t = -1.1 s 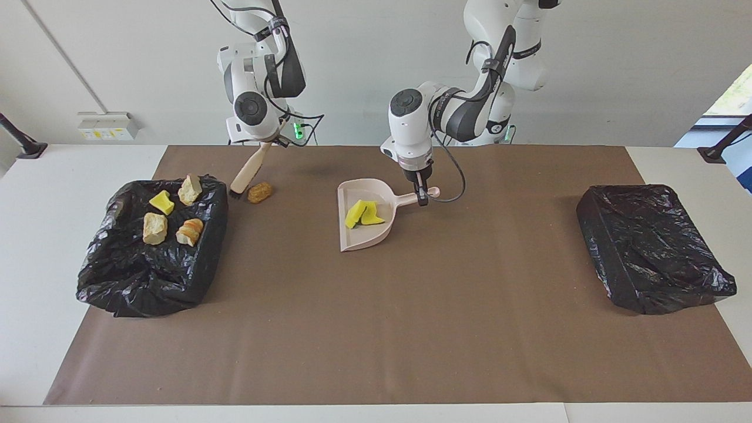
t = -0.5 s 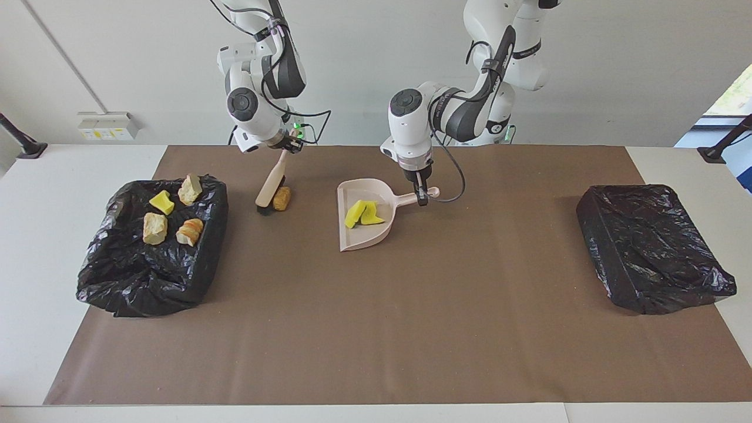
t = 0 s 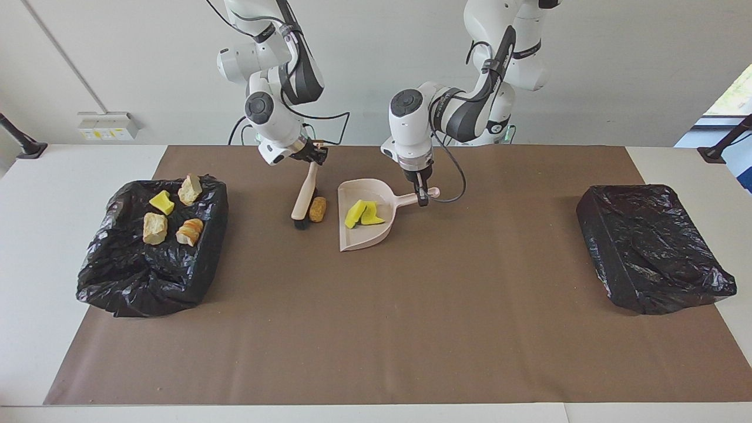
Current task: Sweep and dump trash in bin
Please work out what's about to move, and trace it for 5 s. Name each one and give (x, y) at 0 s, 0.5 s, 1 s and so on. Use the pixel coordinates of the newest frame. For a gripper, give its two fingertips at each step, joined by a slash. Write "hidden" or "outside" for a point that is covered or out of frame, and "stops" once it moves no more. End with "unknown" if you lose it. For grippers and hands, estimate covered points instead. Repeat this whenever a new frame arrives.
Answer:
beige hand brush: (305, 193) (344, 193) (332, 186) (339, 175) (370, 172) stops
pink dustpan: (371, 211) (372, 215) (391, 231) (432, 233) (528, 221) (663, 201) (706, 202) (720, 201) (724, 190) (674, 188) (562, 225)
brown bread nugget: (317, 209) (354, 215) (372, 229) (412, 231) (507, 218) (639, 200) (665, 204) (617, 228) (620, 229) (622, 229) hidden
yellow and green sponge: (355, 214) (366, 217) (385, 231) (427, 233) (526, 220) (662, 198) (695, 202) (665, 222) (652, 230) stops
yellow sponge scrap: (371, 214) (381, 218) (400, 231) (443, 235) (544, 222) (680, 196) (717, 196) (687, 206) (671, 219) stops
robot's left gripper: (422, 197)/(423, 205) (423, 199)/(424, 207) (443, 213)/(446, 222) (487, 218)/(491, 227) (596, 197)/(604, 205) (713, 159)/(727, 165) outside outside outside (739, 120)/outside (593, 165)/(606, 170)
robot's right gripper: (314, 162)/(321, 162) (354, 161)/(361, 161) (338, 155)/(346, 157) (339, 146)/(347, 146) (372, 147)/(380, 147) (371, 148)/(379, 148) (362, 148)/(388, 148) (343, 149)/(373, 150) (263, 161)/(299, 165) (224, 144)/(263, 151) (167, 108)/(206, 116)

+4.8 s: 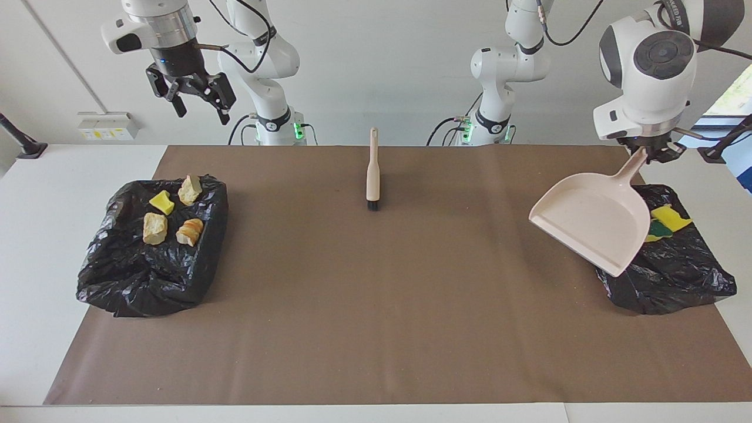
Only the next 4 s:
pink dustpan: (593, 216) (506, 241) (434, 268) (395, 288) (382, 296) stops
robot's left gripper: (637, 154)/(650, 160) (515, 181)/(528, 184) (433, 209)/(445, 210) (383, 229)/(394, 228) (369, 240)/(383, 239) (373, 238)/(407, 236) (470, 200)/(510, 200) (583, 149)/(629, 151) (604, 118)/(652, 122)
robot's right gripper: (185, 115)/(225, 122) (155, 105)/(194, 112) (155, 118)/(198, 121) (159, 116)/(202, 118) (158, 114)/(201, 116) stops

